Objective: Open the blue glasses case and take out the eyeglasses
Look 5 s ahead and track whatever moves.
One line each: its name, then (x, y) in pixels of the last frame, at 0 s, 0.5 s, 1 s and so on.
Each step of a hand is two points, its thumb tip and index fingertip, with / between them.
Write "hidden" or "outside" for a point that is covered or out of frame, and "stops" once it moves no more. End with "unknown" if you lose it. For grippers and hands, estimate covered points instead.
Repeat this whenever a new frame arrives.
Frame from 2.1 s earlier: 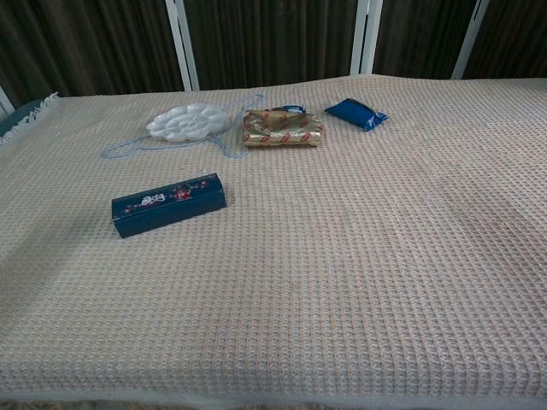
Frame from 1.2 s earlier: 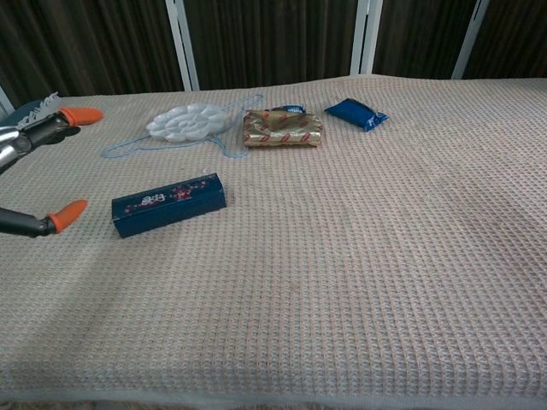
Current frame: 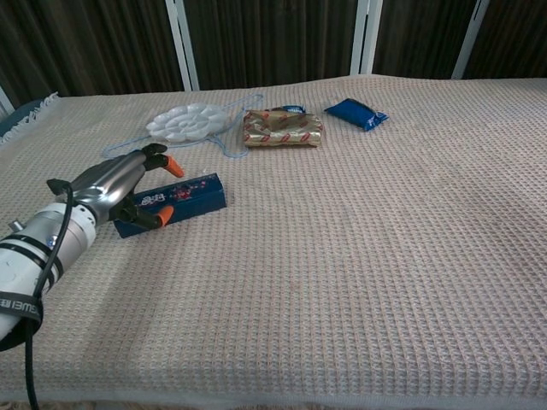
blue glasses case: (168, 205) (168, 205) (168, 205) (166, 203) (164, 200) (164, 199) (164, 199) (162, 202) (151, 220) (145, 244) (154, 266)
wire-frame eyeglasses: hidden hidden hidden hidden hidden hidden hidden hidden hidden (167, 239) (181, 244)
robot hand: (172, 207)/(182, 176) (170, 208)/(180, 186) (169, 206)/(179, 189) (150, 186)/(158, 166) (120, 166)/(122, 122) (101, 172)/(120, 157) (90, 204)/(116, 197) (97, 217)/(122, 213) (107, 239)/(135, 239) (133, 262)/(164, 261) (173, 275)/(207, 270)

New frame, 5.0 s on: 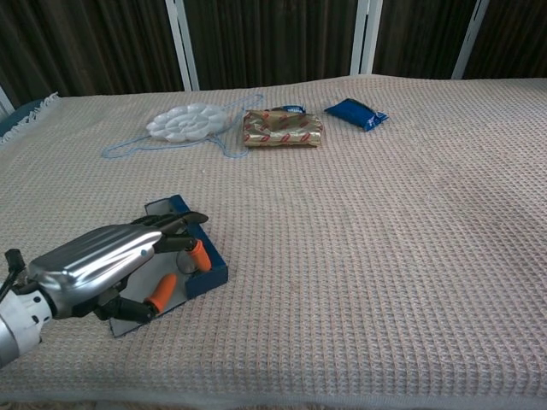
blue glasses case: (154, 266) (157, 266) (157, 266) (157, 266) (153, 276) (151, 292) stops
wire-frame eyeglasses: (181, 244) (184, 243) (184, 243) (183, 243) (175, 249) (160, 260) stops
robot hand: (173, 275)/(207, 270) (173, 209)/(206, 203) (178, 170)/(204, 174) (179, 185)/(197, 198) (149, 200)/(165, 216) (120, 220)/(138, 230) (126, 233)/(155, 214) (148, 242)/(179, 216) (155, 249)/(178, 234) (159, 249)/(176, 240) (161, 245)/(177, 238)

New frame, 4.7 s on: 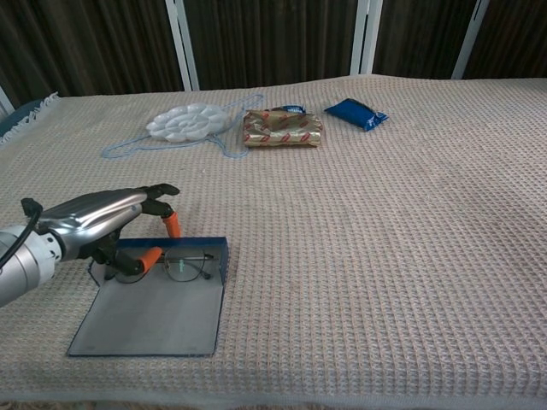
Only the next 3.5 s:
blue glasses case: (152, 296) (146, 296) (151, 246) (145, 220) (139, 205) (135, 197) (132, 194) (132, 192)
wire-frame eyeglasses: (159, 264) (158, 261) (157, 214) (145, 205) (136, 224) (137, 254) stops
robot hand: (160, 249)/(176, 240) (162, 243)/(177, 237) (159, 196)/(173, 187) (146, 174)/(158, 165) (135, 162)/(145, 152) (127, 158)/(136, 145) (107, 168)/(117, 129) outside

